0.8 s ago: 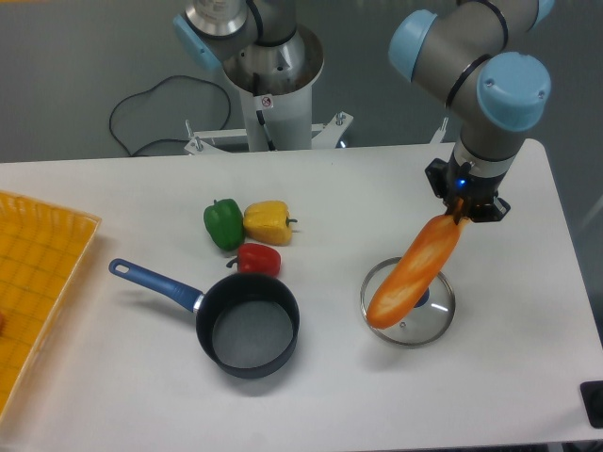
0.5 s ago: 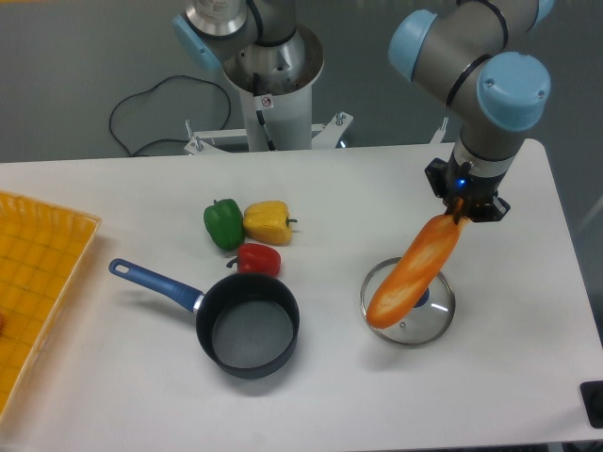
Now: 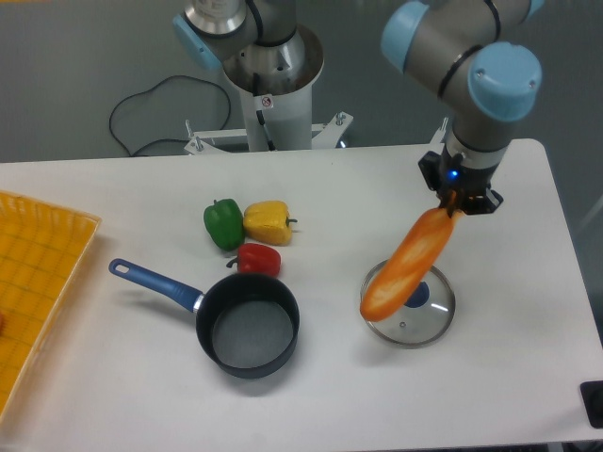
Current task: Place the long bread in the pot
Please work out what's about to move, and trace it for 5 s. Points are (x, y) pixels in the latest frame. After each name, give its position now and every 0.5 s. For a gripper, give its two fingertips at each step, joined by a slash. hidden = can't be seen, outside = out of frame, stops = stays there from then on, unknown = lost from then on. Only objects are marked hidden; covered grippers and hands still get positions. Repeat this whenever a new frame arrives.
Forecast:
long bread loaf: (412, 257) (363, 233) (301, 233) (294, 249) (287, 265) (283, 280) (278, 290) (272, 293) stops
gripper: (451, 213)/(451, 213) (401, 185)/(401, 185) (338, 182)/(338, 182) (312, 200)/(312, 200) (306, 223)/(306, 223) (309, 243)/(308, 243) (304, 253)/(302, 252) (296, 260)/(286, 253) (307, 272)/(266, 244) (317, 264)/(273, 237) (360, 258)/(309, 239)

